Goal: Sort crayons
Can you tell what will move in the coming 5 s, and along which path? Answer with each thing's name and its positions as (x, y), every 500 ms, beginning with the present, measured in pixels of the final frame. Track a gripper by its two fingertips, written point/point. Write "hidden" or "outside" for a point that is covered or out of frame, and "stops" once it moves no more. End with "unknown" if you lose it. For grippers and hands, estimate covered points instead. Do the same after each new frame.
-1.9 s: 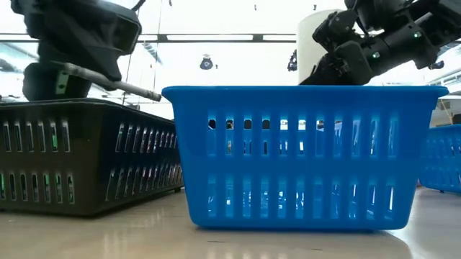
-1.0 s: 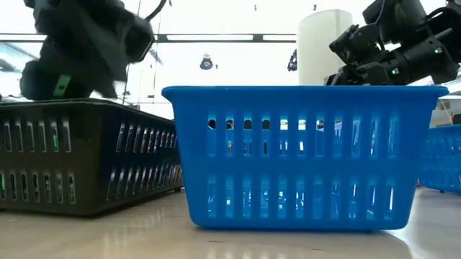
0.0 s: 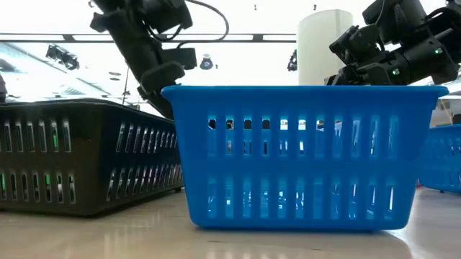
robot's left gripper: (181, 126)/(184, 127) (189, 148)/(191, 148) (191, 167)/(192, 168) (187, 179)/(187, 179) (195, 148)/(195, 148) (190, 100)/(190, 100) (144, 90)/(144, 89) (110, 122)/(112, 111) (162, 118)/(165, 109) (182, 139)/(186, 136) (205, 162)/(208, 160)

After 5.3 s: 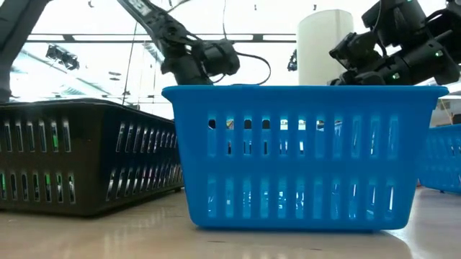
gray marker pen: hidden hidden hidden hidden hidden (176, 87) (170, 78) (153, 80) hidden hidden hidden
robot's left gripper: (227, 157)/(230, 156) (244, 161)/(246, 161) (240, 174)/(240, 175) (234, 165)/(234, 165) (227, 121)/(227, 121) (182, 89)/(182, 89) (158, 83)/(158, 83) (151, 83)/(151, 83) (115, 136)/(120, 134) (140, 112)/(155, 103) (180, 112)/(188, 111)
robot's right gripper: (303, 111)/(302, 111) (307, 120)/(306, 119) (309, 119)/(307, 118) (310, 118)/(309, 116) (312, 112)/(311, 111) (313, 109)/(312, 108) (306, 98)/(305, 97) (299, 94)/(298, 92) (297, 90)/(296, 89) (297, 91)/(295, 90) (296, 96)/(295, 95)

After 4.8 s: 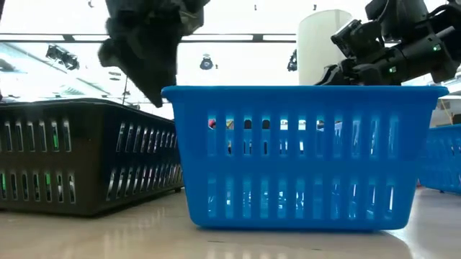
robot's left gripper: (162, 107)/(173, 103) (196, 113)/(198, 116) (202, 134)/(203, 139) (206, 141)/(208, 144) (203, 140)/(206, 142) (197, 139)/(200, 141) (185, 156)/(190, 158) (178, 158)/(184, 160) (173, 168)/(177, 169) (176, 171)/(176, 171) (185, 138)/(185, 138)
robot's right gripper: (296, 95)/(295, 94) (298, 106)/(297, 104) (302, 110)/(302, 108) (290, 104)/(290, 103) (288, 104)/(288, 103) (288, 105)/(288, 103) (287, 102)/(287, 101) (287, 101)/(287, 100) (286, 99)/(286, 99) (286, 99)/(286, 98) (288, 103)/(288, 102)

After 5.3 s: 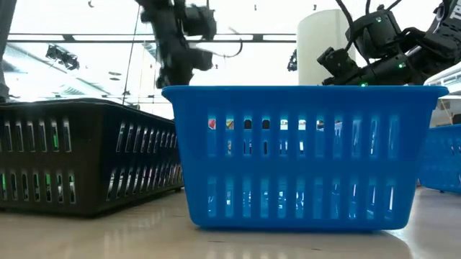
gray marker pen: hidden (156, 85) (128, 82) hidden hidden hidden hidden hidden hidden hidden hidden
robot's left gripper: (185, 111)/(185, 110) (144, 83)/(145, 83) (85, 100)/(85, 100) (38, 137)/(38, 138) (76, 117)/(76, 116) (157, 122)/(158, 121) (177, 158)/(174, 160) (187, 165)/(184, 167) (182, 170)/(178, 172) (175, 176)/(173, 177) (167, 170)/(167, 170)
robot's right gripper: (291, 109)/(292, 108) (292, 109)/(292, 108) (290, 99)/(290, 99) (290, 99)/(290, 99) (290, 99)/(290, 99) (290, 100)/(290, 100) stops

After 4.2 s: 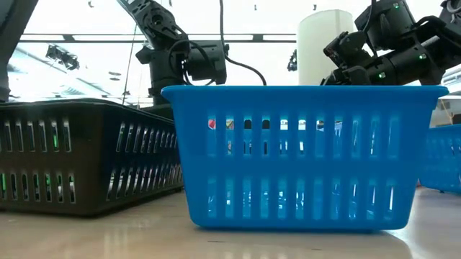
gray marker pen: hidden hidden hidden (158, 99) (117, 92) (129, 77) (141, 77) hidden hidden hidden hidden
robot's left gripper: (179, 173)/(176, 175) (174, 177)/(173, 177) (173, 143)/(173, 143) (151, 95)/(151, 95) (88, 97)/(87, 97) (126, 67)/(125, 66) (118, 85)/(118, 83) (120, 108)/(123, 95) (176, 124)/(179, 122) (174, 162)/(173, 165) (173, 171)/(171, 174)
robot's right gripper: (293, 103)/(293, 103) (294, 101)/(293, 101) (294, 101)/(293, 101) (295, 102)/(294, 102) (295, 96)/(294, 96) (294, 94)/(293, 94) (294, 92)/(293, 92) (294, 88)/(293, 89) (295, 85)/(294, 86) (300, 85)/(298, 86) (301, 84)/(300, 85)

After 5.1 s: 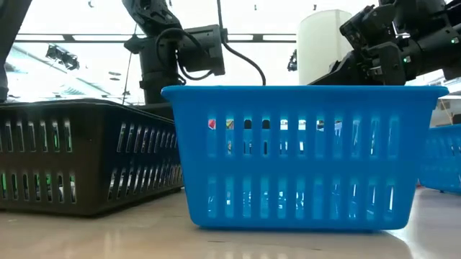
gray marker pen: hidden hidden hidden (242, 81) (239, 65) (138, 66) hidden hidden hidden hidden hidden
robot's left gripper: (173, 174)/(171, 177) (169, 179)/(169, 179) (192, 146)/(192, 146) (245, 91)/(246, 90) (262, 82)/(264, 80) (160, 43)/(161, 38) (109, 123)/(110, 121) (114, 130)/(122, 120) (162, 96)/(165, 76) (208, 119)/(210, 118) (213, 142)/(215, 140)
robot's right gripper: (302, 84)/(300, 85) (302, 85)/(300, 85) (300, 88)/(299, 88) (306, 95)/(308, 94) (306, 94)/(308, 92) (302, 89)/(304, 88) (301, 87)/(303, 86) (300, 87)/(302, 86) (301, 88)/(302, 87) (305, 95)/(306, 94) (307, 98)/(307, 97)

